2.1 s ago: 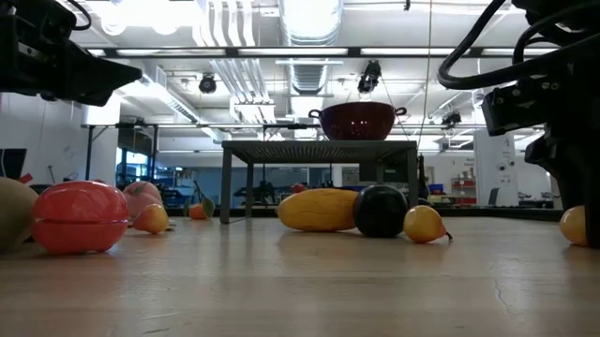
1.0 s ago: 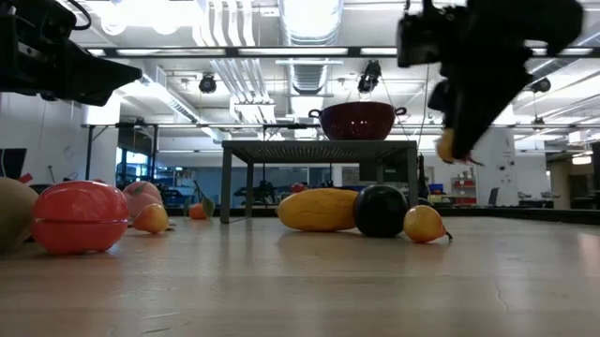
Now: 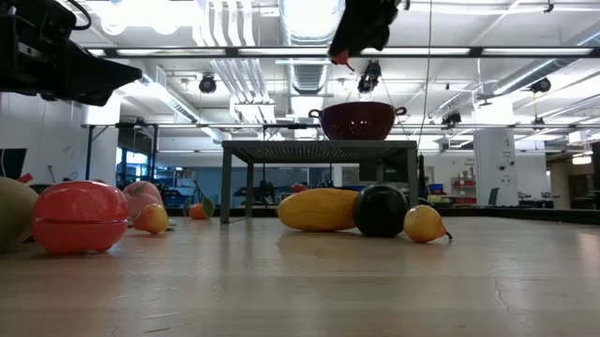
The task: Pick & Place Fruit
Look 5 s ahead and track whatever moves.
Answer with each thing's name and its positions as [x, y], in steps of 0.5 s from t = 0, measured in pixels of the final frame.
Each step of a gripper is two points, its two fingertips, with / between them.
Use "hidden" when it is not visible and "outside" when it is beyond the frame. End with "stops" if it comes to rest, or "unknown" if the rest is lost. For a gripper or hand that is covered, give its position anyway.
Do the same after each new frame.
small yellow-red pear: [339, 54] [339, 65] [345, 79] [348, 89] hidden hidden hidden hidden hidden hidden hidden
robot's right gripper: [333, 56]/[334, 62] [330, 69]/[334, 73] [336, 82]/[341, 86] [338, 95]/[345, 98] [336, 105]/[343, 108] [345, 124]/[351, 126] [351, 133]/[356, 134] [347, 131]/[356, 133] [342, 121]/[352, 124] [343, 101]/[353, 105] [342, 81]/[348, 85]

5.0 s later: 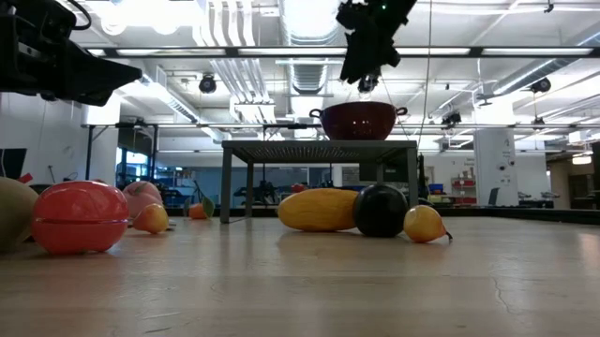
dark round plum: [381, 211] [381, 211] [381, 211] [381, 211] [381, 211] [381, 211] [381, 211] [379, 210] [361, 208] [373, 209] [362, 210]
robot's right gripper: [342, 80]/[348, 83] [351, 58]/[353, 60] [374, 51]/[375, 52] [401, 22]/[400, 25] [469, 39]/[464, 44] [430, 64]/[429, 80] [395, 111]/[403, 127] [379, 165]/[392, 171] [368, 215]/[384, 209] [365, 225]/[385, 217] [346, 212]/[368, 209]

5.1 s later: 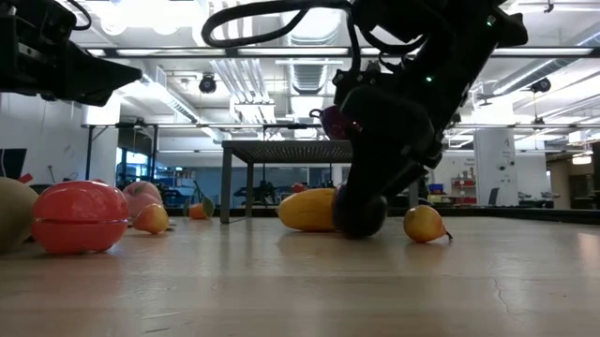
dark round plum: [360, 210] [367, 211] [373, 211] [377, 199] [370, 151] [358, 38] [348, 17] [346, 36] [352, 60] hidden hidden
robot's right gripper: [346, 213]/[368, 209] [348, 216]/[370, 213] [354, 222]/[374, 218] [361, 222]/[378, 220] [356, 160]/[363, 170] [355, 22]/[344, 58] outside/[333, 17] [333, 37]/[347, 50] [337, 79]/[352, 85] [336, 111]/[351, 114] [340, 101]/[353, 104]

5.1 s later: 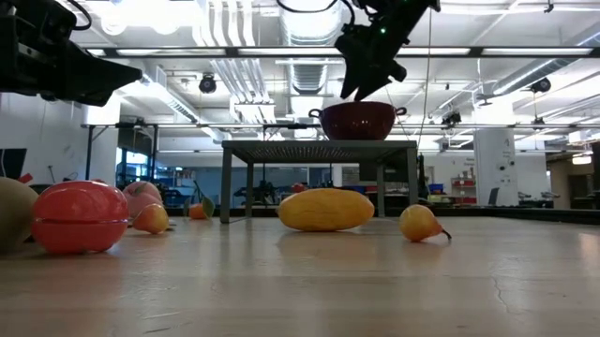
robot's left gripper: [138, 86]/[137, 85] [138, 86]/[137, 86] [138, 86]/[137, 86] [138, 86]/[137, 85] [138, 86]/[137, 86] [138, 86]/[137, 86] [138, 86]/[137, 86] [138, 86]/[137, 85] [138, 86]/[137, 86] [140, 66]/[140, 66] [146, 46]/[146, 44]
robot's right gripper: [343, 98]/[354, 101] [355, 77]/[364, 81] [394, 43]/[397, 46] [453, 61]/[453, 62] [467, 68]/[468, 68] [474, 66]/[474, 66] [480, 60]/[479, 60] stops

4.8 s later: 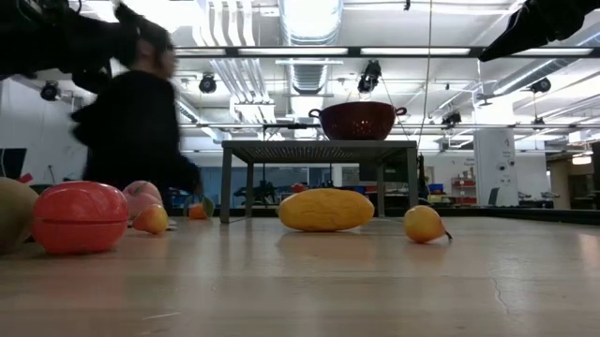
robot's left gripper: [140, 40]/[140, 39] [143, 55]/[146, 48] [144, 56]/[153, 52] [153, 73]/[174, 69] [148, 116]/[171, 119] [138, 143]/[159, 153] [131, 160]/[154, 171] [128, 167]/[152, 181] [129, 173]/[151, 189] [132, 175]/[148, 187] [136, 178]/[144, 183]

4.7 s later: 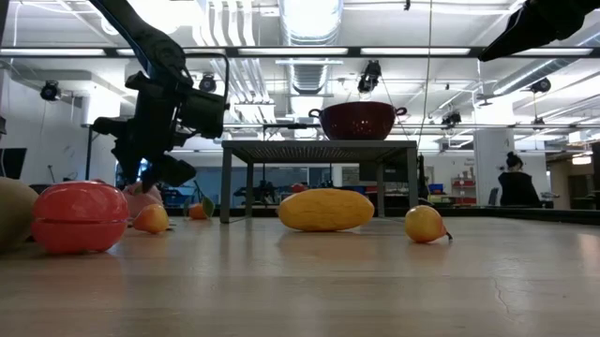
pink peach with leaf: [141, 203] [141, 203] [141, 203] [138, 202] [141, 194] [144, 188] [146, 186] [152, 177] [164, 160] [176, 142] [169, 123]
robot's left gripper: [134, 177]/[146, 185] [137, 179]/[141, 182] [139, 180]/[139, 181] [138, 177]/[138, 177] [141, 159]/[141, 159] [142, 152]/[142, 152] [143, 153]/[143, 153] [143, 142]/[143, 142] [141, 130]/[141, 130] [160, 108]/[160, 108] [170, 67]/[170, 67]
robot's right gripper: [480, 61]/[477, 61] [480, 61]/[477, 61] [480, 61]/[477, 61] [480, 61]/[477, 61] [480, 61]/[477, 61] [480, 61]/[477, 61] [480, 61]/[477, 61] [486, 70]/[471, 51] [480, 38]/[463, 43] [457, 11]/[448, 43] [439, 71]/[434, 92]

